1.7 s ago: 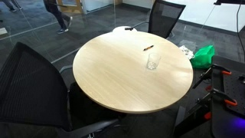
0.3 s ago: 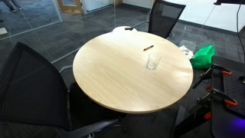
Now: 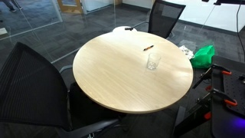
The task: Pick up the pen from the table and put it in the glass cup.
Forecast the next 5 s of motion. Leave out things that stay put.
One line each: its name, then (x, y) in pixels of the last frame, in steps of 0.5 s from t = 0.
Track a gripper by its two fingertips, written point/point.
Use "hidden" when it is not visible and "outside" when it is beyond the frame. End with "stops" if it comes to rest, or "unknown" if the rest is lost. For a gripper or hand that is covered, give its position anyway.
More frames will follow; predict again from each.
gripper: outside/(203, 1) (195, 3)/(182, 3) (186, 8)/(172, 6) (178, 11)/(163, 7) (169, 19)/(156, 14) (166, 27)/(157, 22) (164, 36)/(156, 30) (161, 39)/(153, 34) (161, 40)/(152, 35) (160, 40)/(151, 35) (157, 44)/(149, 39)

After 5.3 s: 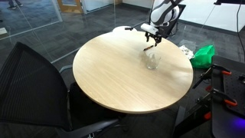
orange and black pen: (149, 48) (149, 48) (148, 48) (148, 42) (151, 32) (155, 30) (153, 35) (149, 36) (147, 33) (147, 31) hidden
gripper: (156, 45)/(148, 41) (154, 48)/(148, 45) (150, 47)/(148, 46) (149, 44)/(147, 44) (153, 32)/(152, 31) (156, 29)/(154, 29) (152, 35)/(150, 35) (151, 35)/(149, 35) (149, 32)/(147, 31) (149, 28)/(148, 27) (151, 29)/(150, 28)

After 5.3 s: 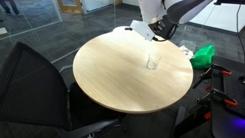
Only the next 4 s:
orange and black pen: hidden (157, 33) (159, 38) hidden hidden hidden (155, 59) stops
gripper: (154, 31)/(152, 30) (159, 31)/(158, 30) (162, 34)/(161, 34) (164, 38)/(162, 37) (162, 43)/(160, 42) (159, 47)/(156, 46) (159, 46)/(149, 43) (159, 35)/(147, 30) (161, 25)/(148, 19)

